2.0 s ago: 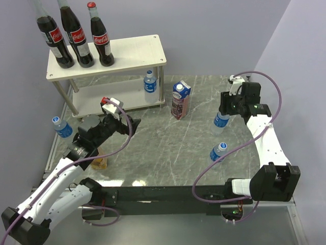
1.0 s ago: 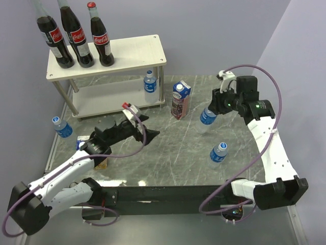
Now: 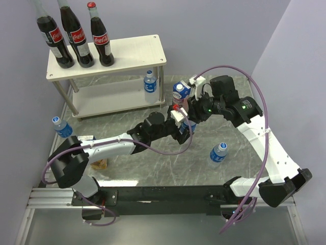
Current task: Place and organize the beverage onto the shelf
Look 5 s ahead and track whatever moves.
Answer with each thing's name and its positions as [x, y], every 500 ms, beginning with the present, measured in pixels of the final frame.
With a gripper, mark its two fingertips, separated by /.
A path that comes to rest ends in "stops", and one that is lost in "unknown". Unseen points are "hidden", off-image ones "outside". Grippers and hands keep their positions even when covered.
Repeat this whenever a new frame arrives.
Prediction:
water bottle with blue label: [190, 127] [184, 128] [165, 131] [141, 111] [137, 101] [136, 96] [136, 94] [135, 92] [134, 90] stops
robot's left gripper: [184, 118]/[193, 133] [182, 125]/[187, 133] [159, 126]/[167, 132] [137, 110]/[146, 112] [132, 98]/[141, 100] [132, 94]/[141, 96] [131, 91]/[140, 93] [131, 88]/[140, 90] [131, 85]/[140, 87] [128, 83]/[141, 86] [125, 82]/[142, 85]
robot's right gripper: [186, 117]/[191, 113] [182, 116]/[191, 106] [202, 106]/[214, 99] [202, 112]/[213, 106] stops

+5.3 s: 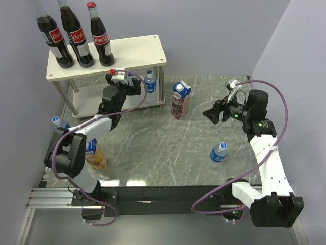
water bottle with blue label: [218, 155] [218, 155] [218, 155] [218, 155] [218, 155] [217, 154] [215, 148] [209, 146] [201, 145] [200, 144] [186, 148]
robot's left gripper: [123, 77]/[140, 80] [123, 83]/[140, 86] [123, 89]/[140, 95] [118, 101]/[134, 109] [121, 105]/[137, 113] [122, 105]/[137, 113] [136, 110]/[148, 118] [173, 135]/[181, 150] [197, 139]/[204, 156] [200, 138]/[205, 150] [184, 144]/[191, 154]
robot's right gripper: [203, 112]/[213, 105] [204, 113]/[213, 105] [204, 118]/[213, 109] [215, 128]/[226, 116] [222, 144]/[230, 131] [220, 153]/[225, 143] [219, 150]/[222, 145] [213, 134]/[216, 130] [203, 138]/[206, 133] [204, 137]/[207, 132] [199, 130]/[209, 117]

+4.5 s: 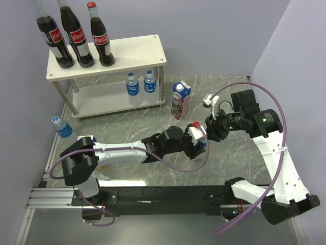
water bottle with blue label: [200, 143] [185, 148] [151, 116] [136, 109] [122, 102] [119, 97] [118, 94] stops
robot's left gripper: [200, 138]/[205, 150] [182, 144]/[189, 154] [148, 116]/[159, 121] [121, 108]/[132, 109] [115, 98]/[126, 100] [114, 93]/[125, 95] [113, 90]/[124, 91] [112, 90]/[123, 91] [113, 89]/[123, 89] [110, 87]/[125, 87] [109, 87]/[125, 88]
robot's right gripper: [204, 136]/[207, 132] [199, 129]/[209, 116] [205, 120]/[218, 115] [204, 118]/[216, 112] stops

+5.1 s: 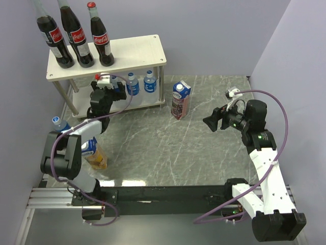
water bottle with blue label: [65, 131] [65, 131] [65, 131] hidden hidden hidden hidden [75, 126] [105, 125] [139, 129] [170, 139]
robot's left gripper: [107, 85]/[124, 85] [104, 87]/[121, 87] [100, 90]/[118, 90] [74, 107]/[93, 100] [55, 126]/[70, 111] [50, 133]/[60, 118] [52, 124]/[55, 120] [60, 117]/[66, 113] [89, 109]/[94, 109] [130, 111]/[134, 114] [171, 128]/[175, 132]
robot's right gripper: [204, 119]/[216, 112] [204, 119]/[216, 112] [204, 119]/[216, 112] [203, 119]/[215, 112] [203, 120]/[214, 112] [202, 120]/[214, 113] [202, 120]/[214, 113] [202, 120]/[214, 113] [201, 121]/[212, 113] [194, 138]/[199, 125] [188, 146]/[190, 132]

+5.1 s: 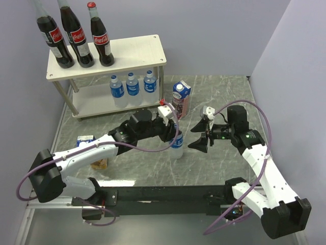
water bottle with blue label: [176, 141] [187, 138] [192, 138] [193, 143] [198, 139] [201, 137] [203, 134] [203, 133] [203, 133] [200, 135] [197, 140]
robot's left gripper: [178, 127]/[181, 131] [189, 125]/[192, 130] [195, 124]/[198, 129] [188, 107]/[201, 121] [172, 118]/[185, 133] [189, 130]/[200, 144] [197, 130]/[208, 142] [199, 132]/[207, 140] [198, 132]/[207, 140] [197, 133]/[205, 142] [195, 138]/[202, 146]
robot's right gripper: [188, 145]/[190, 131] [186, 143]/[190, 129] [187, 137]/[189, 131] [187, 142]/[190, 134] [193, 137]/[198, 130] [196, 131]/[202, 127] [196, 130]/[203, 125] [197, 128]/[203, 123] [196, 129]/[203, 124] [194, 131]/[202, 124] [195, 131]/[202, 122]

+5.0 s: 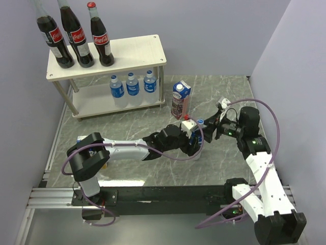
water bottle with blue label: [197, 140] [192, 143] [171, 133] [139, 119] [118, 111] [109, 106] [105, 102] [101, 99] [101, 97] [98, 96] [98, 95]
robot's left gripper: [194, 139]/[202, 147] [187, 142]/[194, 151] [173, 135]/[181, 143] [135, 119]/[147, 123] [113, 113]/[126, 113] [105, 109]/[117, 109] [99, 104]/[112, 103] [97, 101]/[109, 101] [95, 99]/[107, 100] [93, 98]/[105, 99] [95, 94]/[106, 96]
robot's right gripper: [195, 131]/[202, 122] [198, 128]/[206, 119] [203, 122]/[212, 115] stops

